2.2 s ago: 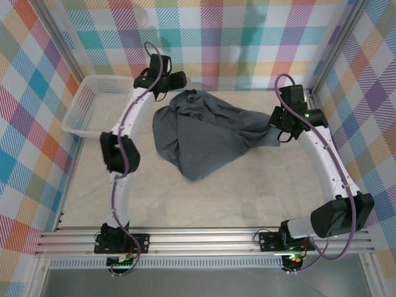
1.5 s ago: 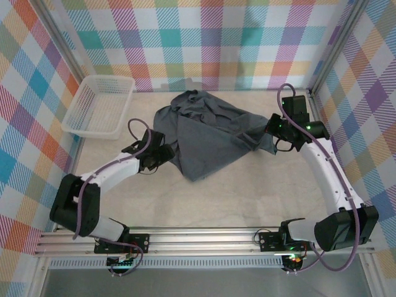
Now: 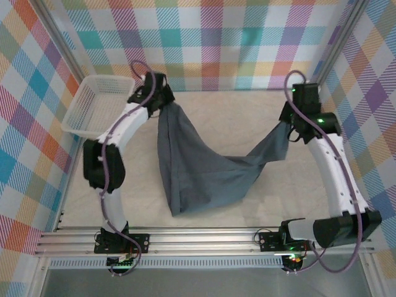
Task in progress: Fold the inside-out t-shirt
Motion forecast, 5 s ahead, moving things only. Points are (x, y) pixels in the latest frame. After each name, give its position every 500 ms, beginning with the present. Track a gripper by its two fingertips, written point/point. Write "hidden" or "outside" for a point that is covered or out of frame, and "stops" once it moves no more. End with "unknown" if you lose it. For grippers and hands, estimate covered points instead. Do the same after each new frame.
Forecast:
dark gray t-shirt: (210, 169) (211, 168) (211, 167) (212, 167) (212, 167) (212, 167) (207, 139) (200, 103) (210, 103) (232, 126) (224, 84)
robot's left gripper: (165, 94)/(166, 94) (165, 119)/(168, 118) (173, 166)/(180, 166) (169, 170)/(171, 170) (167, 172)/(170, 171) (166, 172)/(172, 171) (168, 165)/(168, 165) (66, 53)/(66, 53) (65, 55)/(65, 55) (104, 47)/(104, 47) (91, 52)/(91, 52)
robot's right gripper: (296, 110)/(296, 110) (289, 126)/(289, 126) (285, 130)/(285, 130) (284, 131)/(284, 132) (284, 131)/(284, 132) (283, 132)/(283, 132) (284, 124)/(284, 125) (354, 33)/(354, 33) outside outside outside

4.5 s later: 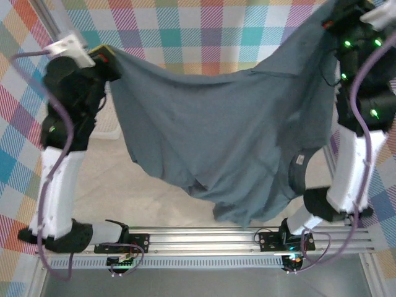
dark gray t-shirt: (232, 126) (224, 84) (220, 96) (225, 94) (224, 69) (228, 104) (225, 140) (220, 161) stops
robot's left gripper: (102, 47)/(102, 47) (91, 52)/(91, 52) (97, 50)/(97, 50) (120, 3)/(120, 3) outside (147, 97)/(147, 97) (129, 149)/(135, 148) (138, 132)/(157, 125) (150, 125)/(165, 121) (157, 121)/(157, 121) (148, 145)/(148, 145)
robot's right gripper: outside outside outside outside outside (279, 90)/(280, 90) (314, 155)/(317, 163) (266, 110)/(278, 119) (247, 113)/(262, 119) (256, 126)/(256, 126) (267, 153)/(270, 155)

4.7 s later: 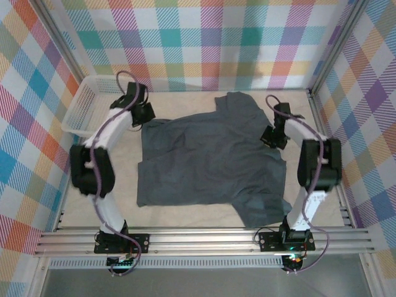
dark gray t-shirt: (219, 160) (223, 165) (223, 165) (223, 169) (223, 173) stops
robot's left gripper: (146, 117)/(146, 117) (155, 158)/(156, 158) (155, 150)/(155, 150) (147, 146)/(148, 146) (136, 163)/(143, 160) (148, 167)/(156, 163) (151, 161)/(155, 159) (146, 167)/(150, 164) (148, 170)/(154, 164) (151, 169)/(154, 166) (153, 169)/(156, 166)
robot's right gripper: (267, 144)/(267, 144) (251, 118)/(261, 122) (233, 96)/(246, 100) (245, 112)/(245, 112) (271, 146)/(275, 149) (263, 136)/(270, 142) (261, 136)/(269, 142) stops

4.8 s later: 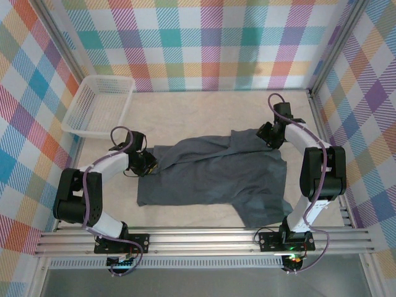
robot's left gripper: (152, 168)/(154, 165) (155, 168)/(155, 167) (148, 172)/(153, 167) (150, 174)/(154, 165) (152, 173)/(155, 165) (152, 177)/(154, 170) (151, 176)/(153, 171) (151, 175)/(152, 172) (148, 164)/(148, 164) (146, 162)/(146, 161) (145, 163)/(145, 163)
robot's right gripper: (259, 136)/(267, 142) (259, 135)/(267, 142) (259, 135)/(267, 141) (258, 135)/(266, 142) (258, 136)/(266, 142) (258, 136)/(266, 143) (257, 136)/(266, 143) (257, 136)/(265, 143) (258, 136)/(267, 143) (258, 123)/(273, 129) (267, 126)/(277, 129)

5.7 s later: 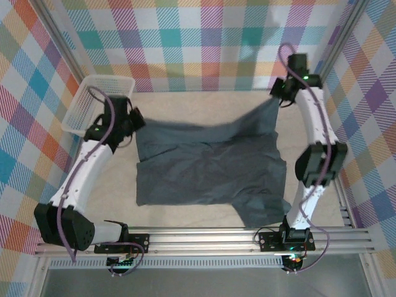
dark gray t-shirt: (218, 164) (222, 119) (238, 121) (225, 146) (218, 160) (219, 159) (220, 156) (223, 148) stops
robot's left gripper: (138, 119)/(138, 119) (74, 71)/(74, 71) (51, 53)/(51, 52) (135, 65)/(136, 65) (136, 67)/(149, 62) (163, 123)/(163, 123) (160, 134)/(160, 134) (153, 122)/(157, 118) (142, 143)/(151, 137) (139, 163)/(150, 157) (138, 165)/(150, 158)
robot's right gripper: (279, 93)/(279, 93) outside outside (289, 6)/(291, 6) (276, 43)/(291, 47) (268, 134)/(269, 134) (264, 125)/(265, 126) (264, 111)/(265, 112) (300, 144)/(307, 151) (286, 168)/(293, 175) (283, 172)/(290, 178)

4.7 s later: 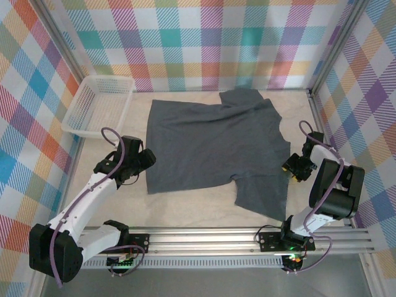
dark gray t-shirt: (223, 148) (223, 148) (224, 148) (224, 150) (223, 151) (223, 151) (224, 147) (225, 142) (226, 140) (225, 139) (223, 136)
robot's left gripper: (139, 164)/(150, 157) (137, 168)/(149, 161) (141, 193)/(151, 185) (148, 195)/(154, 189) (144, 190)/(144, 190) (143, 189)/(143, 189) (143, 159)/(143, 159) (149, 151)/(149, 151) (144, 149)/(151, 143) (147, 155)/(159, 148) (148, 158)/(163, 149)
robot's right gripper: (285, 170)/(292, 176) (286, 175)/(287, 176) (289, 172)/(289, 172) (288, 174)/(288, 174) (289, 179)/(290, 179) (290, 188)/(290, 188) (293, 165)/(293, 165) (292, 154)/(292, 155) (288, 153)/(297, 163) (281, 186)/(284, 189) (256, 145)/(257, 145)

